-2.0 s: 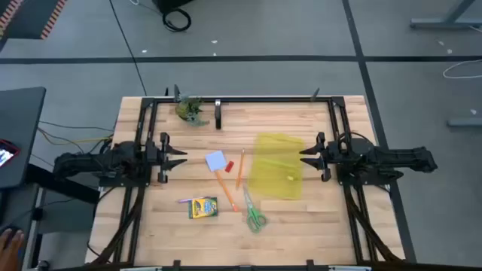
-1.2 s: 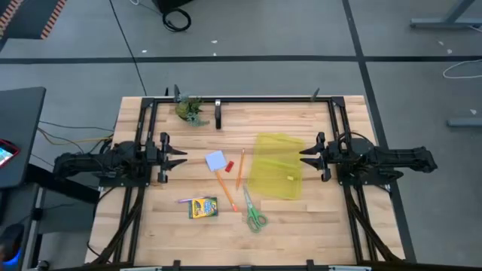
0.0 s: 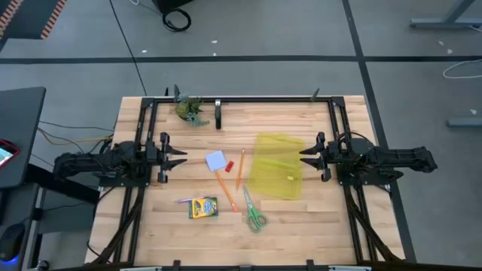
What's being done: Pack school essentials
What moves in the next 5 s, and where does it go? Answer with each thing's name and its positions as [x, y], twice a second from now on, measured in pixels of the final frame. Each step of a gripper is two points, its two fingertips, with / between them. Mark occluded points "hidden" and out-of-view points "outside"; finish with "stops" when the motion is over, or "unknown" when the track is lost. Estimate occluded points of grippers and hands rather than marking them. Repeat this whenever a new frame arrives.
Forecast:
robot's left gripper: [188, 154]/[187, 160] [188, 153]/[187, 158] [193, 154]/[193, 157] [196, 163]/[196, 168] [190, 176]/[191, 181] [179, 186]/[179, 191] [171, 195]/[173, 203] [172, 200]/[174, 207] [174, 198]/[176, 205] [176, 195]/[178, 206] [182, 196]/[183, 205]

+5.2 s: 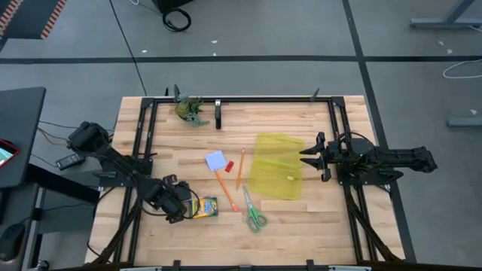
purple pen: [194, 199] [194, 199] [194, 199] [194, 199] [194, 199] [194, 199] [194, 199] [194, 199] hidden hidden [203, 177]
robot's left gripper: [182, 196]/[183, 205] [183, 198]/[184, 205] [183, 202]/[183, 203] [183, 201]/[183, 203] [181, 201]/[182, 203] [181, 201]/[181, 203] [181, 201]/[181, 203] [181, 201]/[181, 204] [176, 195]/[176, 197] [179, 191]/[179, 192] [191, 180]/[191, 182]

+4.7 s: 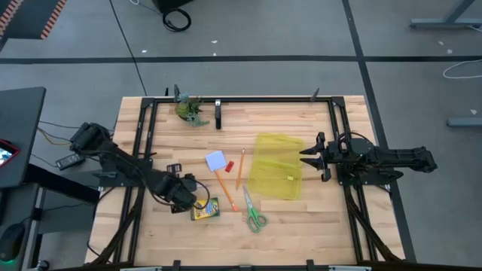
purple pen: hidden [206, 174] [225, 164] [248, 170] [271, 177] [273, 182] [269, 186] [267, 190] stops
robot's left gripper: [184, 188]/[184, 189] [198, 176]/[198, 178] [223, 168]/[223, 170] [252, 161]/[252, 163] [270, 173]/[270, 175] [260, 181]/[260, 183] [258, 183]/[258, 185] [258, 181]/[257, 187] [251, 175]/[250, 179] [231, 179]/[230, 183] [233, 193]/[229, 198]

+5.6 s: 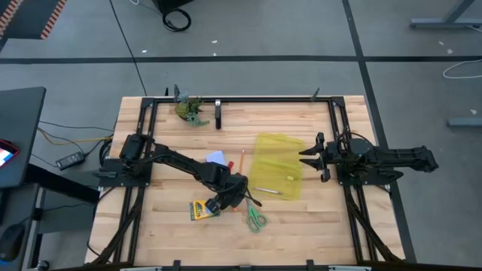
orange pencil with eraser cap: [226, 190] [229, 190] [231, 190] [237, 188] [256, 180] [266, 178] [269, 181] [271, 186] stops
robot's left gripper: [234, 199]/[230, 203] [231, 202]/[230, 203] [231, 202]/[231, 202] [246, 196]/[245, 197] [271, 182]/[270, 183] [281, 181]/[281, 182] [281, 183]/[281, 185] [277, 181]/[275, 188] [260, 174]/[259, 178] [244, 164]/[245, 168] [240, 155]/[243, 159]

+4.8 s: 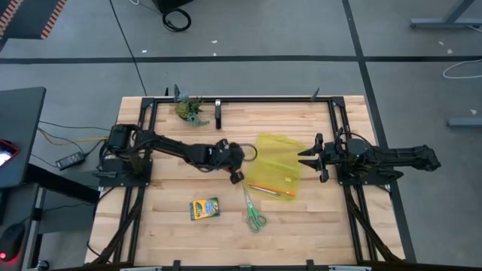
orange pencil: [240, 169] [240, 169] hidden hidden hidden hidden [227, 165] stops
robot's left gripper: [241, 159]/[242, 162] [241, 154]/[246, 158] [240, 151]/[245, 155] [238, 156]/[240, 157] [239, 157]/[239, 157] [244, 153]/[244, 153] stops

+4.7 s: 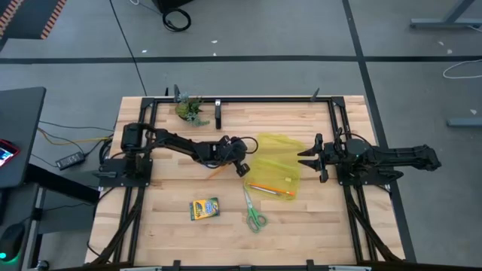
orange pencil with eraser cap: [272, 189] [272, 189] [272, 189] [272, 189] [272, 189] [272, 189] [272, 189] [272, 189] [268, 189] [263, 189] [261, 189]
orange pencil: [224, 167] [227, 166] [238, 169] [249, 172] [261, 173] [268, 176] [269, 182] [270, 188] [267, 189] hidden hidden
robot's left gripper: [245, 155]/[245, 155] [248, 156]/[248, 156] [258, 161]/[258, 161] [269, 166]/[270, 166] [280, 164]/[280, 165] [290, 173]/[290, 174] [291, 184]/[291, 185] [289, 188]/[288, 189] [286, 189]/[285, 191] [284, 195]/[283, 197] [282, 197]/[280, 201]

